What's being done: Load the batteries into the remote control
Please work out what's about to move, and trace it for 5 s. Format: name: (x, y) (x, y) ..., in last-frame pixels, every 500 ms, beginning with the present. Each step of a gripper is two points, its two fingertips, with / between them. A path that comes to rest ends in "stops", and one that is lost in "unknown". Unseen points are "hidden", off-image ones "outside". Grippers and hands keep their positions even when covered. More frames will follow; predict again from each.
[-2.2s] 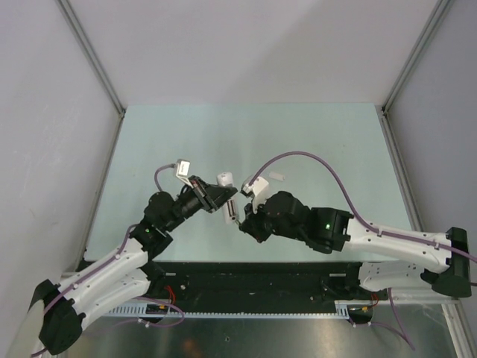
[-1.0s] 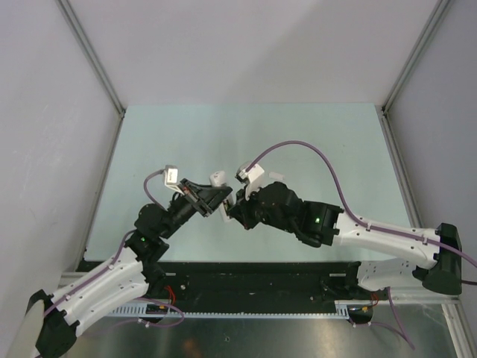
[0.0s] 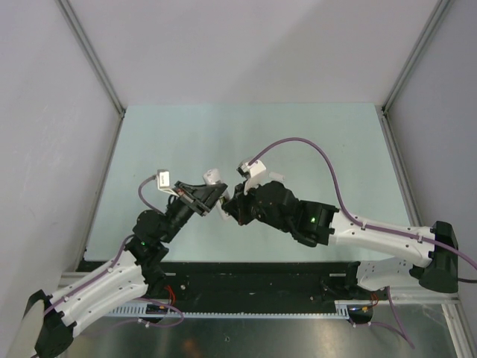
white remote control: (218, 194) (216, 193) (219, 192) (219, 192) (219, 192) (222, 194) (225, 197) (228, 199) (231, 203) (233, 210) (234, 213)
green battery: (223, 203) (221, 202) (223, 201) (223, 200) (224, 200) (227, 202) (230, 205) (233, 208) (236, 213) (236, 220) (235, 224)
robot's left gripper: (224, 183)/(225, 183) (221, 181)/(222, 181) (225, 182)/(226, 182) (224, 179)/(224, 179) (223, 179)/(224, 179) (228, 184)/(228, 184) (230, 188)/(231, 188) (229, 187)/(229, 187) (232, 193)/(232, 193) (237, 203)/(237, 203) (238, 204)/(238, 204)
robot's right gripper: (225, 204)/(225, 204) (223, 202)/(223, 202) (226, 202)/(226, 202) (225, 200)/(225, 200) (225, 201)/(226, 200) (226, 204)/(231, 201) (224, 210)/(236, 204) (229, 210)/(243, 203) (256, 189)/(273, 185) (253, 194)/(269, 189) (234, 218)/(248, 210)

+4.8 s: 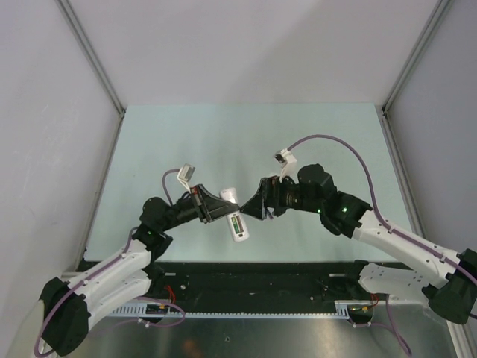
white remote control: (234, 214) (233, 212) (233, 211) (232, 211) (227, 213) (222, 215) (221, 217) (221, 217) (221, 210) (222, 200) (222, 195)
green battery: (236, 225) (235, 222) (234, 221) (233, 221) (230, 223) (225, 226) (224, 227) (224, 227) (225, 220) (227, 210) (228, 205)
blue and purple battery: (270, 215) hidden hidden (270, 215) hidden hidden (270, 215) (270, 215) (261, 205) (245, 197) (235, 198)
robot's left gripper: (238, 204)/(238, 205) (237, 202)/(237, 202) (236, 201)/(236, 201) (236, 200)/(236, 200) (230, 203)/(230, 203) (225, 207)/(226, 207) (225, 208)/(225, 208) (224, 208)/(225, 208) (224, 203)/(225, 203) (225, 188)/(226, 187) (225, 185)/(226, 185)
robot's right gripper: (241, 209)/(256, 203) (233, 224)/(244, 217) (232, 222)/(236, 219) (238, 212)/(249, 205) (259, 214)/(271, 211) (268, 215)/(277, 213) (267, 210)/(272, 208) (268, 211)/(268, 211) (266, 193)/(266, 193) (241, 199)/(241, 199) (233, 194)/(233, 194)

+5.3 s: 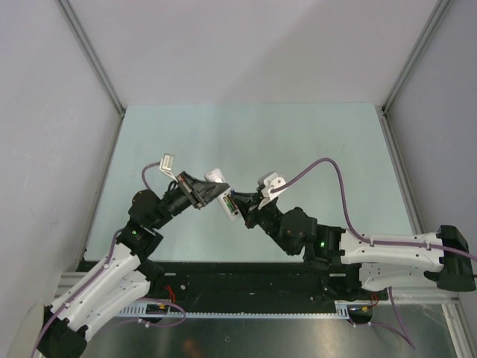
blue and purple battery: (234, 197) (232, 199) (231, 202) (231, 205) (227, 203) (226, 201) (229, 201) (230, 201) (230, 202) (228, 204) (226, 204)
robot's right gripper: (234, 194)/(234, 194) (232, 196)/(232, 196) (232, 199)/(232, 199) (232, 204)/(232, 204) (228, 201)/(228, 201) (225, 200)/(225, 200) (230, 200)/(230, 200) (232, 199)/(232, 199) (229, 203)/(229, 203) stops

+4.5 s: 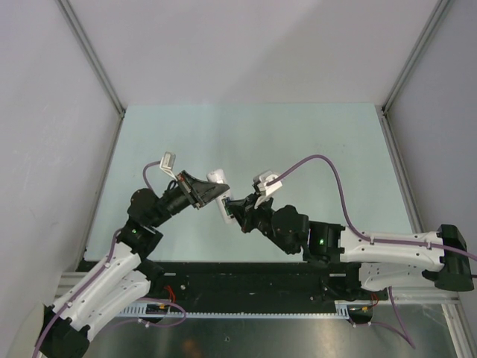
white remote control: (222, 196) (219, 195) (218, 194) (216, 191) (217, 191) (214, 193) (210, 196) (208, 197) stops
green battery: (225, 206) (223, 205) (222, 204) (219, 201) (221, 201) (218, 203) (214, 206) (213, 208) stops
blue and purple battery: (228, 204) (226, 204) (225, 203) (225, 206) (233, 211) hidden hidden hidden (260, 222) stops
robot's left gripper: (227, 185)/(228, 185) (224, 184)/(225, 183) (223, 183)/(224, 183) (220, 179)/(220, 179) (221, 176)/(221, 176) (219, 179)/(219, 179) (211, 185)/(212, 185) (211, 186)/(212, 186) stops
robot's right gripper: (228, 205)/(228, 205) (227, 204)/(227, 204) (226, 203)/(226, 203) (227, 205)/(227, 205) (242, 207)/(242, 207) (253, 195)/(253, 195) (263, 220)/(263, 220) (259, 219)/(262, 218) stops

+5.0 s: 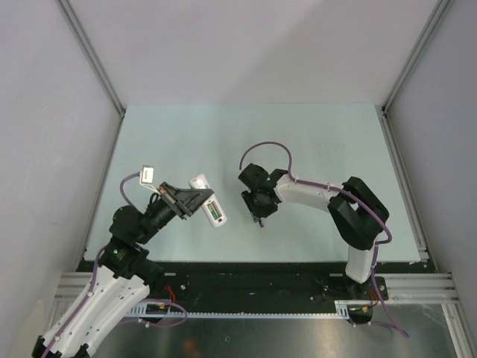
white remote control: (208, 201) (208, 201) (208, 201) (208, 199) (209, 198) (208, 187) (213, 187) (218, 190) stops
green battery: (212, 211) (212, 211) (212, 211) (212, 210) (213, 208) (213, 197) (218, 197) (222, 201) stops
blue and purple battery: (260, 222) (260, 222) (260, 222) hidden hidden (245, 190) (234, 191) (228, 191) (226, 196) (226, 199) (226, 200)
robot's left gripper: (210, 189)/(211, 189) (210, 189)/(211, 189) (210, 189)/(211, 189) (210, 189)/(211, 189) (212, 188)/(213, 188) (210, 173)/(211, 172) (216, 175)/(217, 175) (222, 180)/(222, 179) stops
robot's right gripper: (256, 220)/(264, 216) (257, 220)/(263, 217) (256, 219)/(262, 216) (259, 217)/(259, 217) (251, 190)/(251, 190) (245, 185)/(245, 185) (234, 183)/(234, 183) (227, 184)/(227, 184) (226, 192)/(226, 192) (227, 195)/(227, 195) (227, 197)/(227, 197)

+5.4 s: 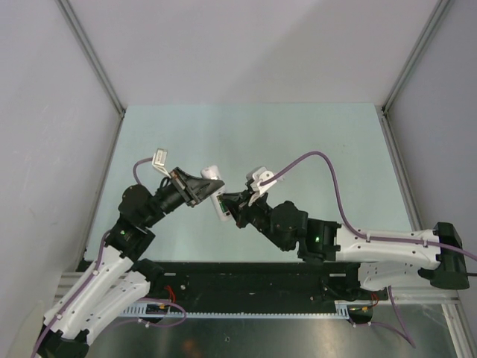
white remote control: (216, 193) (215, 192) (214, 192) (213, 192) (213, 194) (213, 192) (213, 190) (214, 187) (214, 184) stops
green battery: (220, 204) (219, 203) (218, 203) (218, 203) (218, 204) (218, 202) (219, 199) (219, 195) (221, 192) stops
blue and purple battery: (224, 200) (222, 199) (220, 199) (220, 199) (220, 200) (220, 198) (220, 195) (221, 192) (222, 188) stops
robot's left gripper: (221, 181)/(222, 181) (220, 180)/(221, 180) (218, 180)/(219, 180) (218, 180)/(218, 180) (217, 181)/(218, 181) (216, 180)/(217, 179) (217, 180)/(218, 179) (214, 176)/(215, 175) stops
robot's right gripper: (223, 196)/(223, 196) (222, 195)/(222, 195) (220, 195)/(220, 195) (220, 195)/(220, 195) (220, 195)/(220, 195) (220, 193)/(220, 193) (222, 192)/(225, 190) (222, 193)/(228, 190) (222, 194)/(233, 189) (221, 194)/(237, 187) (227, 194)/(244, 186)

